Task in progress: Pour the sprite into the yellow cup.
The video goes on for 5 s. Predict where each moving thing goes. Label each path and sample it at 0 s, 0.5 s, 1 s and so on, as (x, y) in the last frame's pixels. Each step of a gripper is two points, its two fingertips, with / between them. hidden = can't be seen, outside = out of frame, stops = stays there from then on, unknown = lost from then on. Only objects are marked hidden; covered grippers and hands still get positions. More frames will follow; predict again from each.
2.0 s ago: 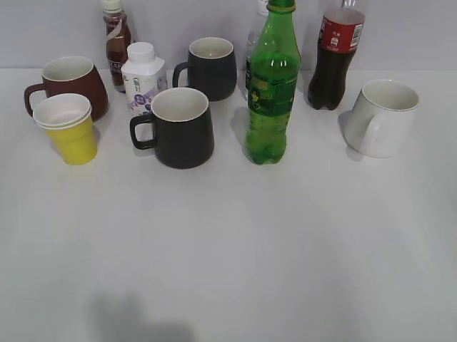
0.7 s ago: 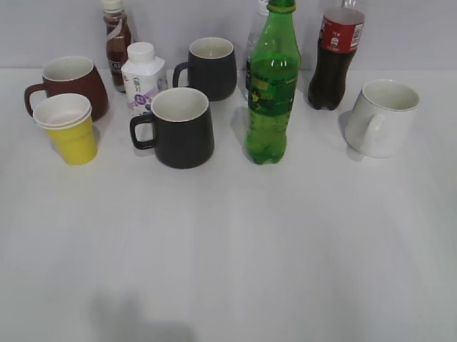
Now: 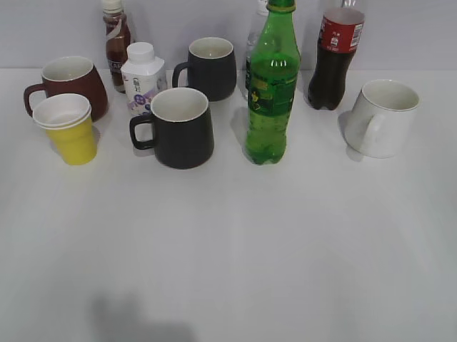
yellow paper cup: (68, 128) (68, 128) (68, 128) (68, 128) (68, 128) (69, 127) (75, 120) (82, 114) (78, 124) (73, 132) (74, 131)
robot's left gripper: outside outside outside outside/(35, 147) (38, 148)/(76, 157) (55, 143)/(91, 153) (63, 117)/(98, 126) (75, 112)/(104, 119) (76, 129)/(103, 137) (68, 146)/(104, 157) (75, 128)/(110, 138)
robot's right gripper: outside outside outside (372, 87)/(420, 75) (342, 87)/(387, 74) (342, 58)/(389, 46) (339, 61)/(385, 49) (330, 79)/(374, 66) stops

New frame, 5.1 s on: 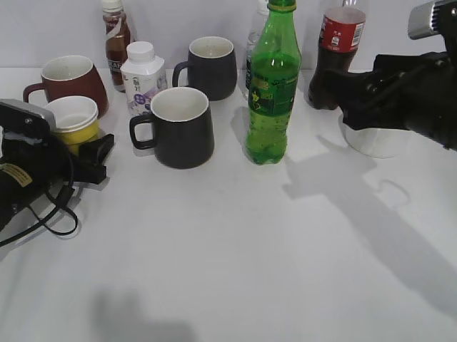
yellow paper cup: (74, 130) (76, 121) (90, 120) (119, 136) (149, 154) (155, 153) (177, 163) (187, 168) (192, 169) (200, 176) (203, 180)
green Sprite bottle: (272, 86) (272, 86) (273, 85) (274, 83) (274, 81) (265, 76) (262, 79) (264, 94) (265, 100) (265, 103) (266, 105)
robot's left gripper: (78, 130)/(110, 140) (85, 127)/(109, 135) (99, 114)/(121, 124) (137, 141)/(153, 157) (174, 159)/(188, 180) (176, 158)/(191, 176) (198, 172)/(212, 192) (203, 171)/(217, 192) (206, 166)/(220, 187) (216, 181)/(228, 204) (218, 185)/(230, 210)
robot's right gripper: (330, 78)/(374, 65) (299, 100)/(338, 79) (260, 119)/(295, 100) (246, 102)/(277, 87) (245, 103)/(267, 90) (247, 103)/(263, 75) (257, 108)/(266, 75) (264, 113)/(266, 78) stops

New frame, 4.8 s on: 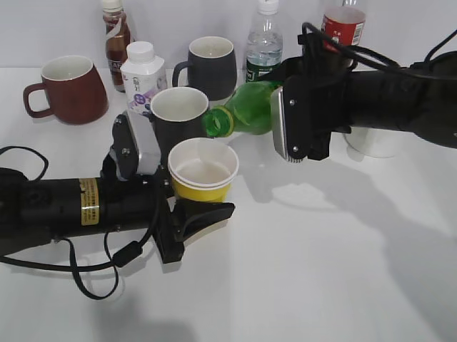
yellow paper cup: (203, 180) (204, 180) (205, 182) (206, 185) (207, 186) (208, 191) (208, 193) (208, 194) (208, 197) stops
green Sprite bottle: (266, 105) (267, 106) (267, 105) (267, 101) (267, 102) (267, 100) (267, 100) (267, 100) (266, 98) stops
robot's left gripper: (218, 185)/(230, 209) (219, 185)/(231, 210) (220, 186)/(232, 211) (222, 190)/(233, 216) (225, 190)/(235, 217) (223, 197)/(233, 224) (223, 198)/(232, 225) (223, 198)/(232, 226) (224, 202)/(232, 230) stops
robot's right gripper: (267, 112)/(263, 79) (268, 112)/(262, 79) (268, 108)/(261, 75) (267, 103)/(260, 70) (267, 102)/(260, 69) (268, 97)/(260, 65) (268, 97)/(260, 65) (268, 96)/(260, 64) (266, 93)/(258, 61) stops

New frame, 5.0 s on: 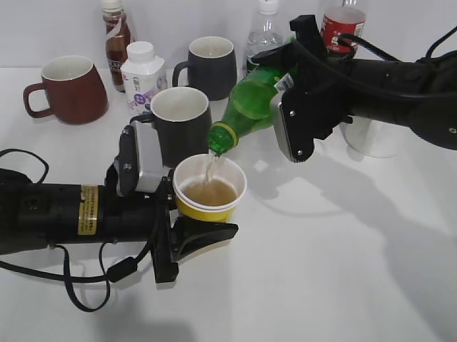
yellow paper cup: (208, 198) (208, 198) (207, 184) (185, 150) (164, 116) (138, 97) (112, 82) (84, 87) (76, 100) (84, 117) (86, 126)
green Sprite bottle: (265, 95) (265, 95) (266, 88) (270, 71) (275, 53) (280, 49) (285, 50) (286, 50) (287, 51) (287, 55) (287, 59)
robot's left gripper: (225, 201)/(233, 229) (225, 201)/(233, 229) (225, 188)/(235, 214) (219, 164)/(231, 187) (182, 122)/(198, 142) (161, 100)/(181, 114) (126, 91)/(148, 100) (85, 89)/(108, 96) (90, 109)/(112, 116) (93, 121)/(115, 128) (95, 130)/(117, 137)
robot's right gripper: (266, 90)/(258, 58) (266, 89)/(258, 57) (264, 91)/(261, 56) (258, 91)/(268, 57) (245, 71)/(267, 49) (253, 65)/(277, 49) (257, 68)/(282, 53) (258, 68)/(283, 54) (258, 69)/(283, 54) (259, 73)/(284, 60) (259, 75)/(284, 62)

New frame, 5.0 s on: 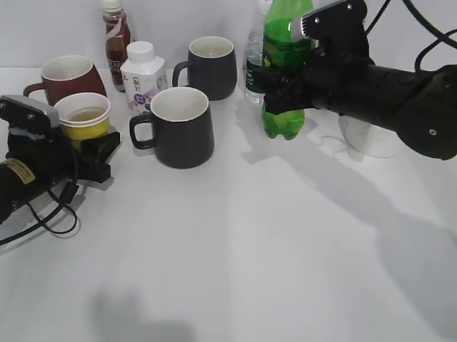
green Sprite bottle: (287, 59) (287, 59) (278, 76) (279, 81) (284, 86) (289, 90) (291, 90) stops
robot's left gripper: (95, 130)/(117, 138) (89, 128)/(119, 138) (77, 146)/(109, 156) (55, 160)/(89, 168) (47, 157)/(83, 169) (30, 154)/(68, 162) (13, 181)/(52, 180) (9, 226)/(52, 224) outside/(7, 254) outside outside
robot's right gripper: (259, 75)/(284, 62) (259, 75)/(283, 62) (251, 93)/(274, 81) (250, 98)/(276, 84) (252, 106)/(280, 93) (256, 118)/(290, 103) (270, 129)/(306, 116) (286, 133)/(323, 123) (291, 148)/(327, 137) (356, 198)/(392, 178) (418, 257)/(453, 230)

